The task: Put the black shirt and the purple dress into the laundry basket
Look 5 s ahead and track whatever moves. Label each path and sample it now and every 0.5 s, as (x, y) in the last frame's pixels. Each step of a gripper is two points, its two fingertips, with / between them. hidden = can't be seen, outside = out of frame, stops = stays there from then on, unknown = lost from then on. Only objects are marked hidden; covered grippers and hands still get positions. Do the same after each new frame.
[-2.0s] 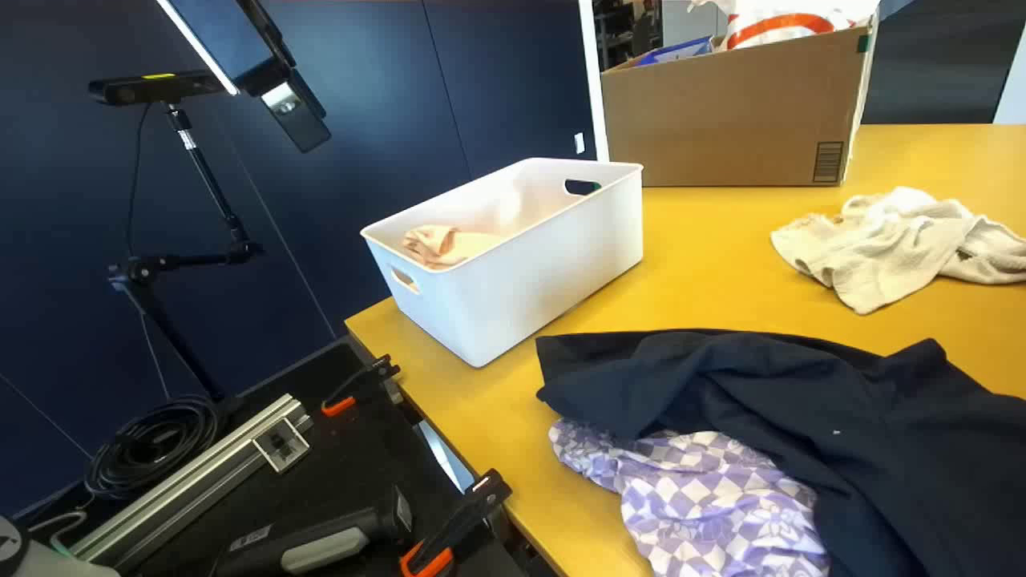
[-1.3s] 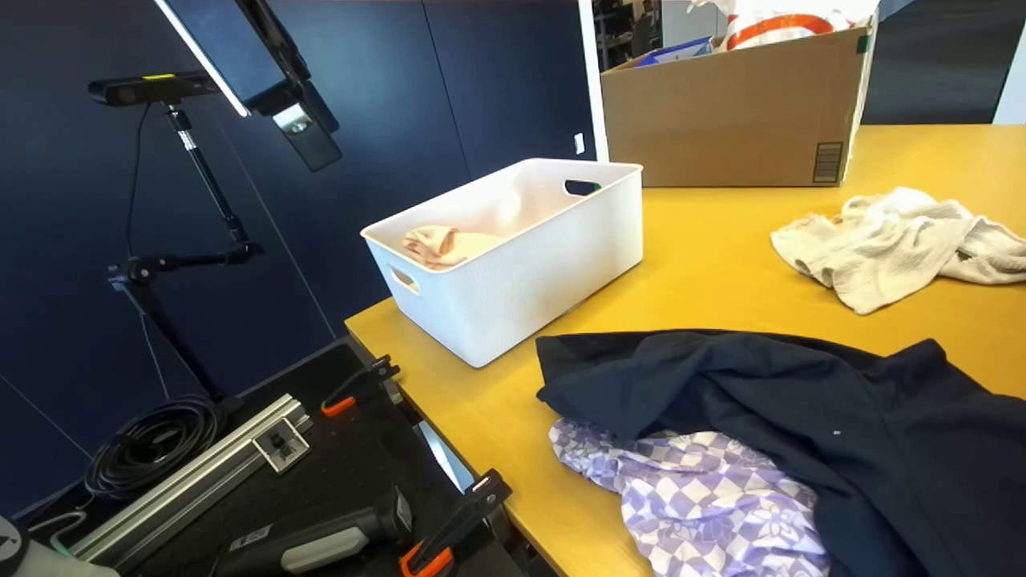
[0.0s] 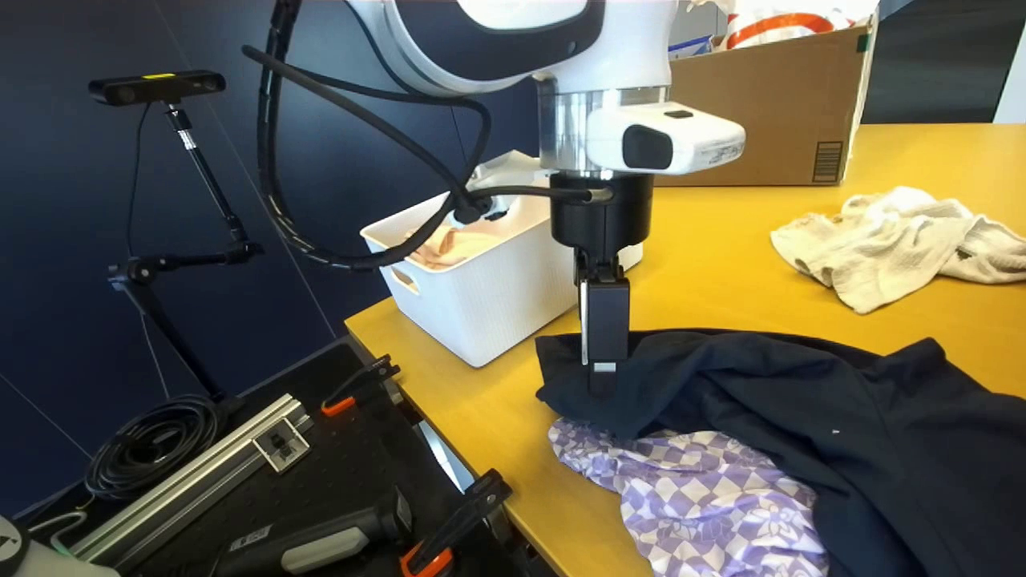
black shirt: (834, 425) (834, 425) (834, 425) (834, 425) (837, 418) (844, 372) (817, 300) (696, 270) (592, 244) stops
gripper: (600, 392)/(591, 337) (611, 387)/(599, 343) (604, 405)/(600, 382) (606, 402)/(605, 401) (665, 381)/(664, 380) (794, 153)/(793, 153) outside outside outside outside outside

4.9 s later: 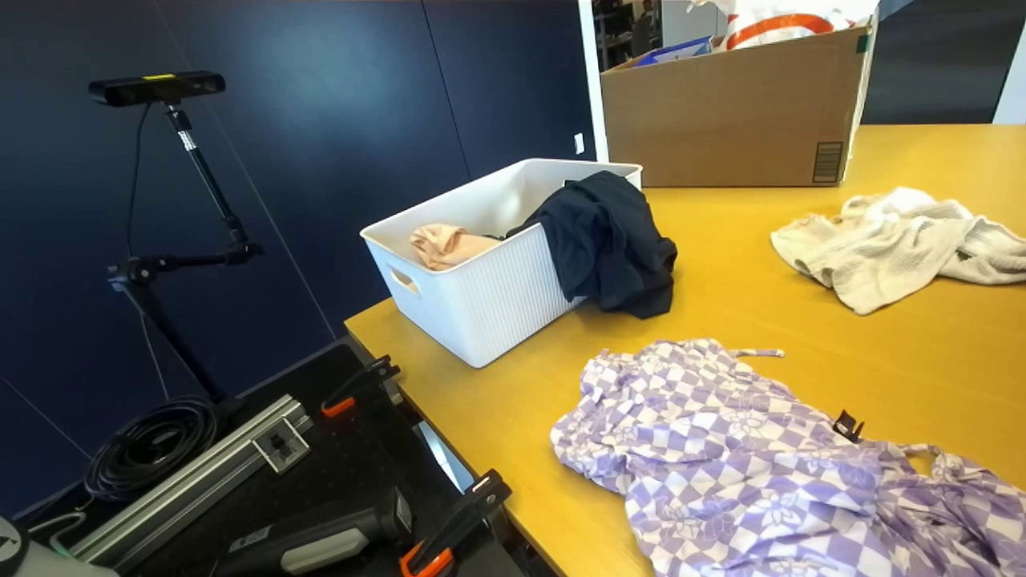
purple checkered dress: (769, 476) (769, 476) (769, 476) (769, 476) (769, 476) (769, 476) (769, 476) (773, 476) (785, 477) (812, 477) (906, 451)
gripper: outside (621, 20)/(576, 41) (633, 189)/(594, 182) (628, 224)/(601, 206) (622, 254)/(606, 223) (629, 331)/(626, 279) (591, 421)/(599, 361) (615, 468)/(620, 406) (643, 472)/(642, 423) (675, 452)/(674, 436) (848, 380)/(843, 368)

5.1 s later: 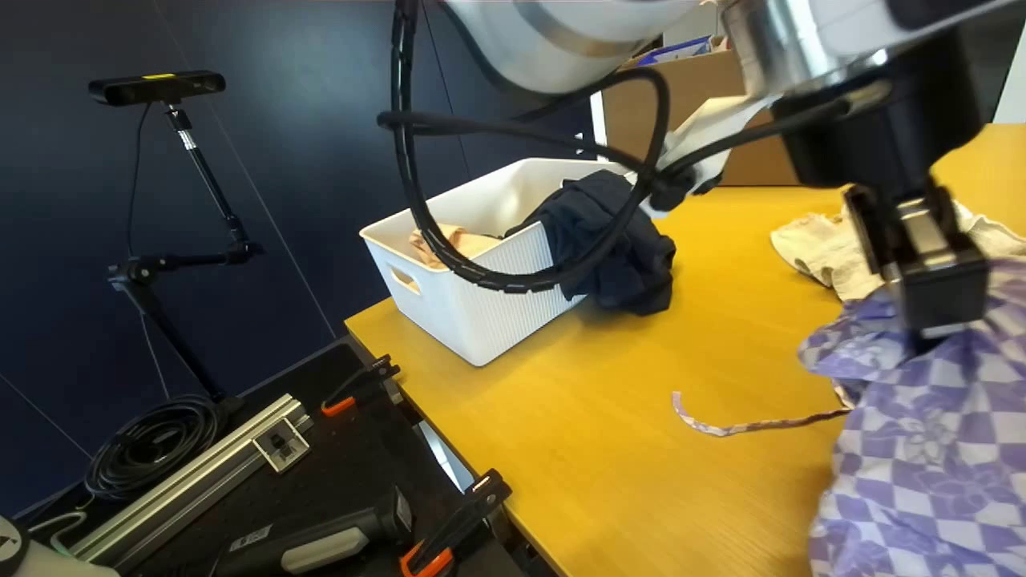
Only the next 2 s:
purple checkered dress: (938, 441) (933, 290) (677, 163) (580, 164) (593, 234)
gripper: (944, 368)/(935, 354) (936, 137)/(925, 135) (632, 19)/(627, 21) outside outside

